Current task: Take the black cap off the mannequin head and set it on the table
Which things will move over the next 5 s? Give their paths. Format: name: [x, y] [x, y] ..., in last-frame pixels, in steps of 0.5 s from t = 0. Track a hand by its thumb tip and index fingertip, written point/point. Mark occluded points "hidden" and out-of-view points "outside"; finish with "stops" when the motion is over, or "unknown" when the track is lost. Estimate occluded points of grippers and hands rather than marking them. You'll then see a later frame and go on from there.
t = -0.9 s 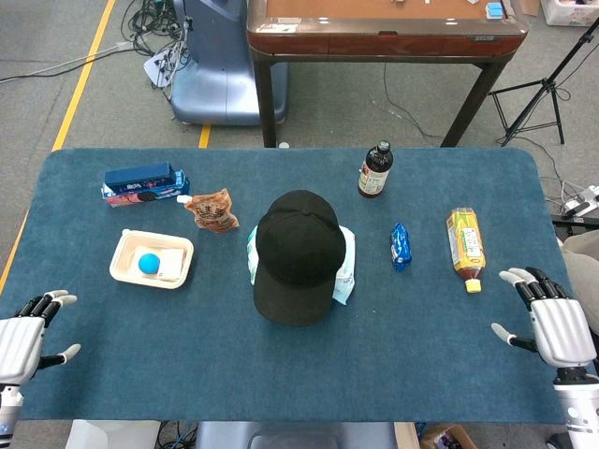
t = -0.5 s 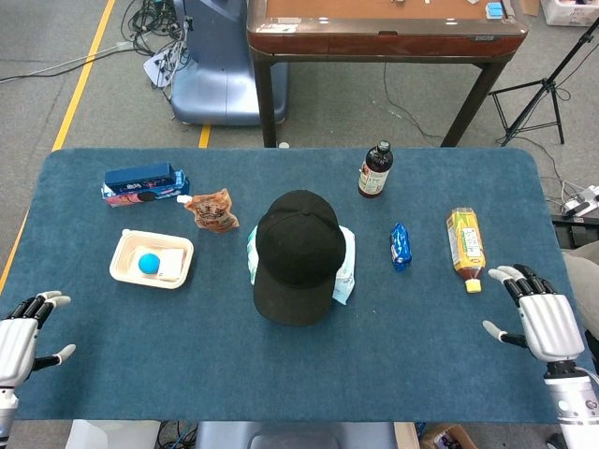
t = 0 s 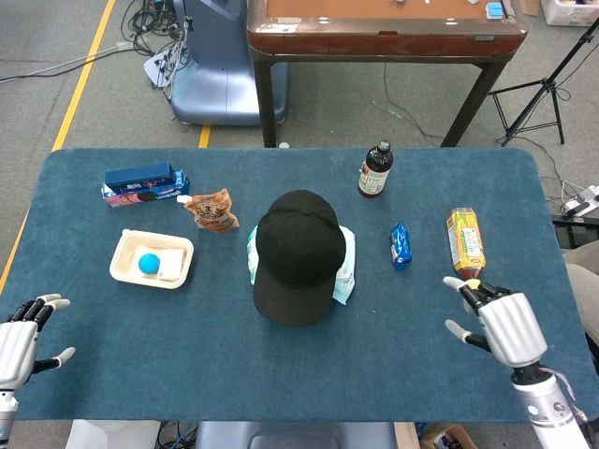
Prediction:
black baseball cap: [299, 257] [299, 257] [299, 257] [299, 257] [299, 256] [300, 251] [303, 247] [305, 246] [306, 246] [307, 239] [306, 219]
right robot hand: [446, 323]/[445, 280] [380, 331]/[368, 299] [338, 337]/[321, 309] [311, 336]/[292, 310] [299, 327]/[282, 301] [301, 315]/[287, 288] [315, 307]/[303, 278] [322, 302]/[314, 279] [329, 296]/[325, 276] [333, 282]/[330, 264] [327, 254]/[326, 240]

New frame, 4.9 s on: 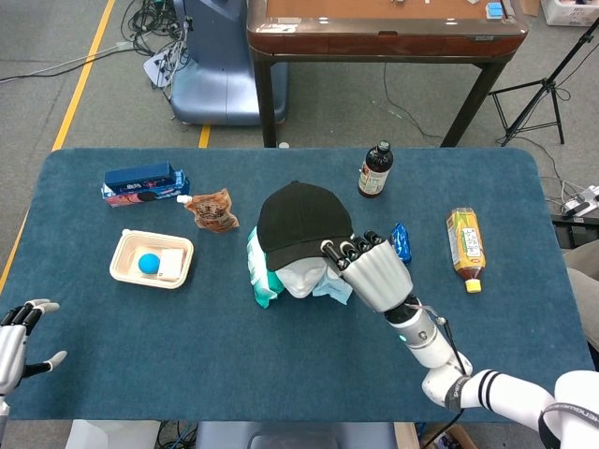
black baseball cap: [305, 224] [309, 199] [321, 173] [345, 164] [393, 173] [423, 187] [434, 206] [425, 237] [417, 266] [414, 275] [414, 275]
right robot hand: [326, 259]/[324, 245] [330, 235]/[332, 222] [329, 208]/[331, 195] [354, 204]/[359, 191] [399, 214]/[406, 203] [424, 221]/[428, 210] [430, 236]/[430, 224] [418, 279]/[418, 259] [413, 334]/[406, 301] [432, 341]/[426, 304] [452, 326]/[452, 290]

